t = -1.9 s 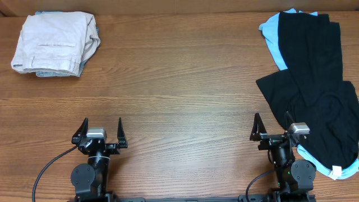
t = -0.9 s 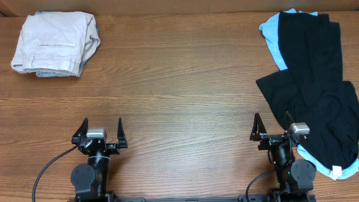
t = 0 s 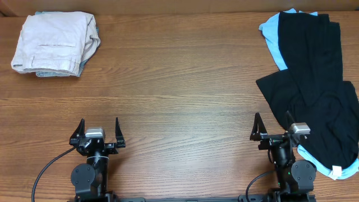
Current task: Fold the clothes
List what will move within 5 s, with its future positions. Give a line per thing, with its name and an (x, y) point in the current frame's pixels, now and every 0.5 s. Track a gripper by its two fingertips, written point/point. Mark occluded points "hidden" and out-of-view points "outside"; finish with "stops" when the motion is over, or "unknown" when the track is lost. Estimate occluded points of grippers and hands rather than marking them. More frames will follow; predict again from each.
black t-shirt: (314, 94) (314, 94) (314, 94) (314, 94) (314, 94) (314, 94) (314, 94) (314, 94) (313, 94) (297, 88) (269, 82)
robot's left gripper: (84, 120)/(116, 118) (93, 115)/(124, 118) (89, 90)/(122, 93) (94, 80)/(122, 79) (103, 89)/(128, 85) (103, 90)/(128, 85) (103, 89)/(128, 85) (103, 88)/(128, 84) (103, 87)/(127, 83) (102, 86)/(127, 82) (97, 83)/(123, 79)
robot's right gripper: (257, 113)/(286, 112) (262, 111)/(293, 108) (271, 88)/(306, 86) (253, 55)/(282, 56) (253, 78)/(270, 82) (254, 77)/(269, 82) (262, 81)/(267, 82) (264, 83)/(264, 83) (259, 84)/(259, 84) (230, 90)/(230, 90) (176, 84)/(176, 84)

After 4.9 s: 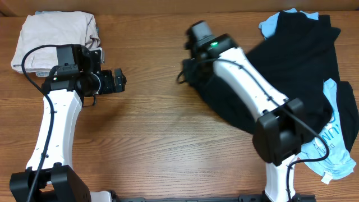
black t-shirt: (280, 83) (229, 100) (194, 116) (186, 120) (186, 120) (186, 120) (181, 119) (168, 114) (174, 109) (187, 103) (199, 98)
robot's left gripper: (99, 83)/(125, 80) (87, 84)/(113, 79) (75, 87)/(101, 79) (86, 75)/(112, 72) (142, 62)/(165, 72) (147, 73)/(168, 83) (123, 82)/(147, 85) (86, 105)/(111, 98) (92, 114)/(117, 106) (97, 99)/(120, 90) (100, 80)/(124, 76)
robot's right gripper: (189, 78)/(189, 78) (146, 104)/(146, 104) (113, 160)/(116, 155) (149, 98)/(170, 89) (215, 52)/(239, 55) (215, 51)/(239, 54) (216, 60)/(241, 63) (217, 88)/(241, 92) (230, 99)/(231, 100) (251, 66)/(251, 66) (244, 68)/(265, 77)

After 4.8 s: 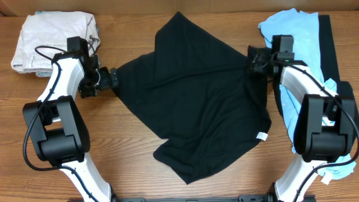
black t-shirt: (199, 98) (199, 98) (196, 99) (189, 103) (172, 113) (171, 117) stops
robot's left gripper: (97, 92)/(119, 83) (123, 59)/(146, 65) (140, 59)/(161, 69) (119, 87)/(143, 87) (101, 116)/(125, 108) (98, 117)/(123, 110) (92, 41)/(119, 39) (117, 49)/(140, 51) (114, 44)/(137, 46) (109, 42)/(132, 43) (112, 41)/(130, 41)
robot's right gripper: (252, 61)/(270, 69) (227, 73)/(250, 80) (210, 99)/(234, 104) (213, 104)/(237, 110) (229, 111)/(254, 119) (224, 71)/(251, 73) (205, 45)/(228, 41) (203, 53)/(223, 49) (203, 53)/(222, 50) (201, 50)/(218, 47) (203, 54)/(217, 52)

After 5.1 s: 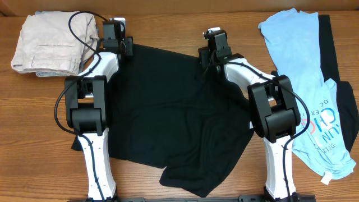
black t-shirt: (169, 116) (169, 116) (168, 117) (168, 117) (168, 118) (169, 118) (169, 118) (178, 107) (196, 84) (196, 80) (183, 72)
robot's left gripper: (115, 41)/(127, 41) (120, 44)/(120, 44) (113, 46)/(114, 46) (117, 52)/(117, 52) (117, 52)/(117, 52) (117, 52)/(117, 52) (117, 52)/(117, 52) (113, 50)/(113, 50) (56, 2)/(56, 2) (3, 55)/(3, 55) outside
robot's right gripper: (204, 54)/(217, 52) (211, 53)/(212, 53) (217, 59)/(222, 59) (189, 58)/(206, 53) (230, 65)/(232, 65) (219, 51)/(233, 49) (208, 55)/(218, 51) (228, 41)/(228, 41) (314, 8)/(314, 8) outside outside

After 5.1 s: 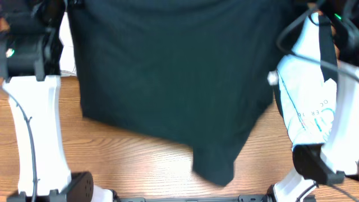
black t-shirt: (179, 70) (181, 46) (187, 52) (196, 90) (197, 106) (193, 115) (190, 123) stops
robot's left gripper: outside outside (98, 59)/(98, 59) (96, 90)/(96, 90) (94, 134)/(95, 134) (101, 123)/(101, 123) (108, 130)/(108, 130) (104, 130)/(107, 129) (90, 109)/(117, 103) (96, 70)/(123, 71) (99, 77)/(122, 79)
robot's right gripper: outside outside (280, 41)/(280, 41) (294, 94)/(295, 94) (279, 143)/(279, 143) (263, 128)/(263, 128) (255, 116)/(255, 116) (253, 115)/(257, 116) (245, 97)/(268, 102) (240, 65)/(260, 65) (236, 63)/(252, 62)

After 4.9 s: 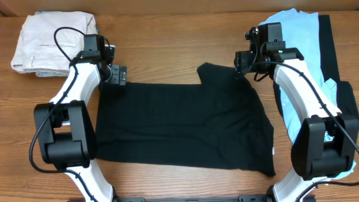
black t-shirt: (190, 123) (190, 123) (185, 120) (185, 120) (185, 120) (185, 120) (185, 120) (185, 120) (185, 121) (184, 127) (184, 132)
robot's left gripper: (98, 75)/(122, 77) (102, 82)/(122, 83) (111, 82)/(111, 82) (110, 85)/(110, 85) (110, 86)/(110, 86) (110, 90)/(110, 90) (109, 89)/(109, 89) (109, 89)/(109, 89) (104, 85)/(104, 85) (104, 96)/(104, 96) (105, 99)/(105, 99)
robot's right gripper: (236, 63)/(252, 62) (237, 61)/(252, 60) (235, 55)/(248, 54) (227, 63)/(237, 62) (221, 68)/(231, 67) (230, 70)/(231, 70) (215, 64)/(230, 61) (210, 67)/(218, 64) (221, 67)/(221, 67) (235, 75)/(235, 75) (244, 103)/(244, 103)

